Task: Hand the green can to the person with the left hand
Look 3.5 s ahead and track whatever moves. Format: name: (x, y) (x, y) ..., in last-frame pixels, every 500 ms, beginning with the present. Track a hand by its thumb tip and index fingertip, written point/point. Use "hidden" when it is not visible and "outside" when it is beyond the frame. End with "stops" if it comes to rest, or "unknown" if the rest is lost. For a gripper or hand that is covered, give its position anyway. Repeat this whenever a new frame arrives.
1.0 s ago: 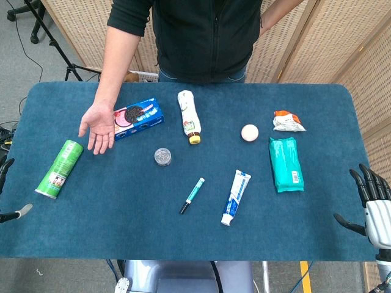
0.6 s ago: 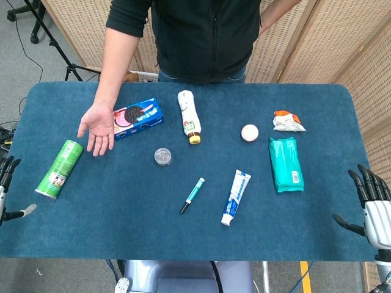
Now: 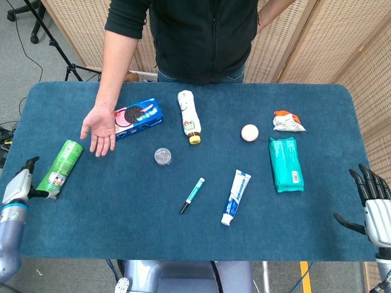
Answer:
green can: (59, 169) (60, 169) (59, 168) (56, 153) (66, 138) (85, 132) (87, 130) (84, 128)
left robot hand: (58, 192)/(38, 157) (72, 183)/(50, 153) (71, 173)/(55, 152) (65, 160)/(56, 136) (73, 151)/(78, 124) (90, 147)/(102, 120) (89, 144)/(94, 111) (72, 140)/(65, 95)
person's outstretched hand: (82, 138)/(92, 152) (85, 140)/(95, 153) (86, 140)/(96, 153) (86, 140)/(95, 153) (84, 140)/(93, 153) (82, 136)/(90, 152) (82, 123)/(86, 147) (81, 117)/(79, 143)

